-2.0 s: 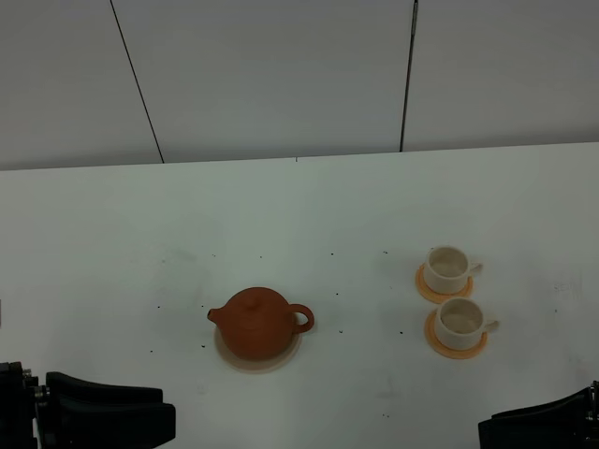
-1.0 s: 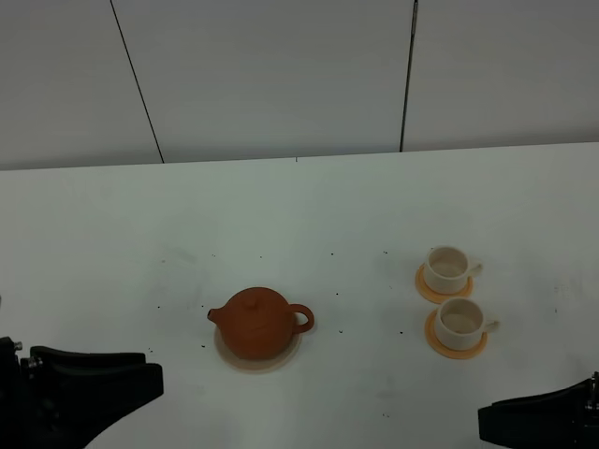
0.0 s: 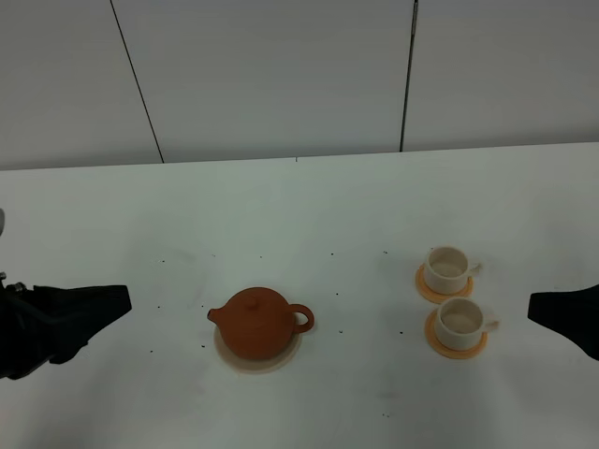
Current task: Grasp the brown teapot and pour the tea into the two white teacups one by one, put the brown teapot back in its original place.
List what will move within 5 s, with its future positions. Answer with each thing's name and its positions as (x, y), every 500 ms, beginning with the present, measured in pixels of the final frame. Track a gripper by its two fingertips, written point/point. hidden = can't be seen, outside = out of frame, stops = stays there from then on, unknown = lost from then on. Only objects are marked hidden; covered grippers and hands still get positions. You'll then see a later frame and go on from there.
left gripper: (130, 298)/(124, 294) (139, 279)/(134, 275) (140, 263)/(135, 258) (143, 261)/(138, 257) (148, 263)/(143, 258) (191, 249)/(179, 243) (281, 221)/(274, 214) (339, 243)/(339, 232) (362, 295)/(365, 287) (353, 319)/(356, 312) (350, 330)/(354, 324)

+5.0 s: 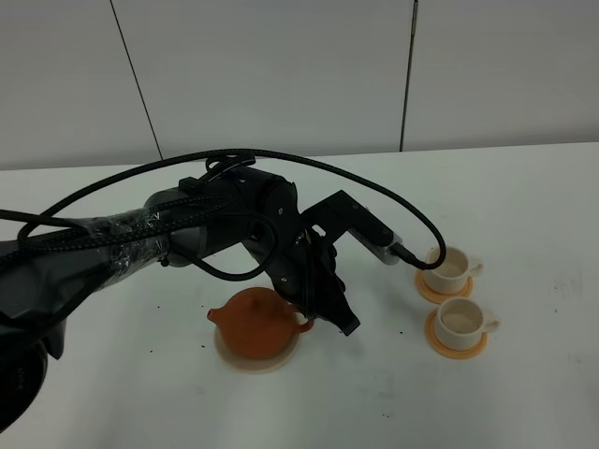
left gripper: (350, 329)/(355, 324) (345, 336)/(349, 331) (337, 347)/(343, 341) (329, 353)/(335, 349) (319, 360)/(326, 356) (315, 362)/(322, 358) (311, 366)/(318, 362) (305, 372)/(313, 368) (297, 378)/(306, 375) (292, 372)/(301, 369) (324, 365)/(332, 362)

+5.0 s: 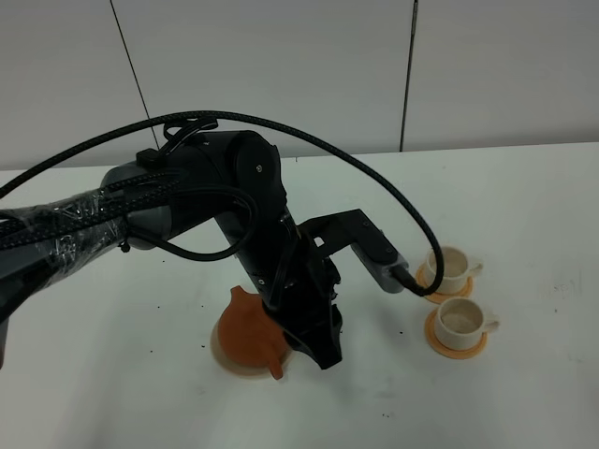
left gripper: (327, 365)/(335, 361) (339, 378)/(355, 367) (346, 378)/(363, 365) (350, 378)/(368, 362) (356, 377)/(377, 356) (336, 377)/(368, 356) (311, 372)/(351, 356) (300, 367)/(343, 354) (291, 370)/(335, 358) (278, 374)/(324, 363) (265, 375)/(313, 366)

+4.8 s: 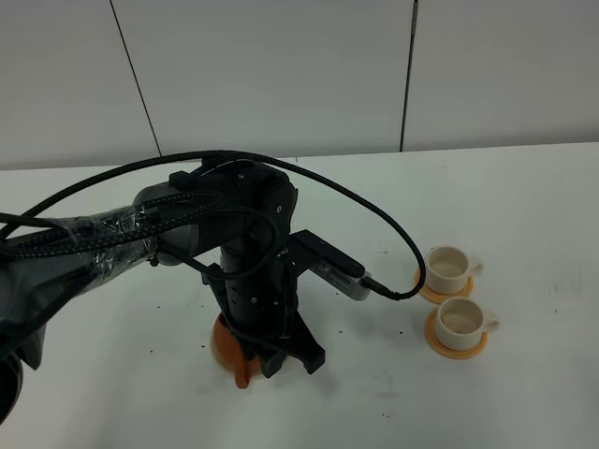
left gripper: (269, 375)/(316, 366) (257, 374)/(306, 367) (243, 369)/(292, 367) (234, 363)/(283, 365) (232, 362)/(282, 364) (224, 343)/(278, 340) (220, 340)/(272, 337) (216, 347)/(264, 343) (212, 354)/(256, 349) (201, 369)/(245, 364) (199, 369)/(243, 365)

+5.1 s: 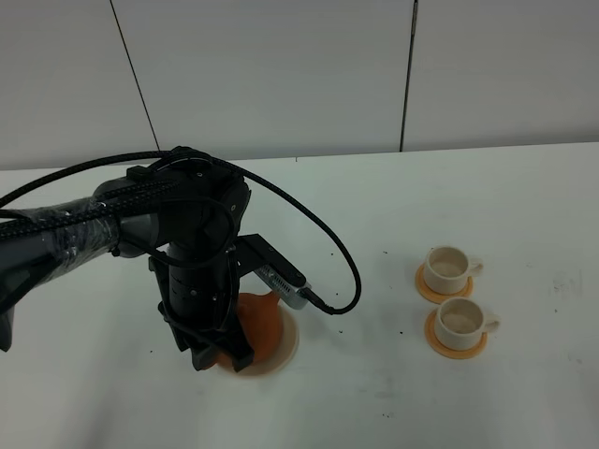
brown teapot: (242, 329) (242, 329) (243, 329) (245, 328) (248, 325) (250, 322) (254, 318) (260, 311) (258, 312) (256, 315) (254, 320)
left gripper: (199, 369)/(243, 365) (206, 372)/(251, 367) (212, 369)/(258, 363) (212, 366)/(259, 362) (212, 364)/(262, 359) (214, 361)/(263, 358) (218, 353)/(266, 352) (225, 342)/(270, 343) (224, 339)/(269, 341) (223, 345)/(267, 347) (222, 357)/(267, 355)

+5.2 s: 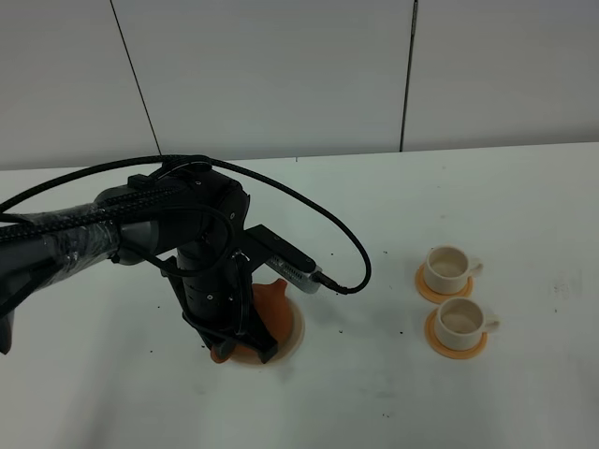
brown teapot: (254, 320) (252, 321) (252, 320) (252, 320) (253, 320) (253, 319) (255, 317) (257, 312) (265, 301) (279, 283) (291, 268)
left gripper: (222, 358)/(269, 355) (217, 369)/(265, 361) (212, 358)/(265, 342) (219, 354)/(268, 338) (222, 354)/(272, 339) (225, 355)/(275, 341) (226, 353)/(276, 340) (228, 346)/(277, 335) (235, 332)/(279, 327) (245, 312)/(285, 315) (255, 296)/(289, 305)

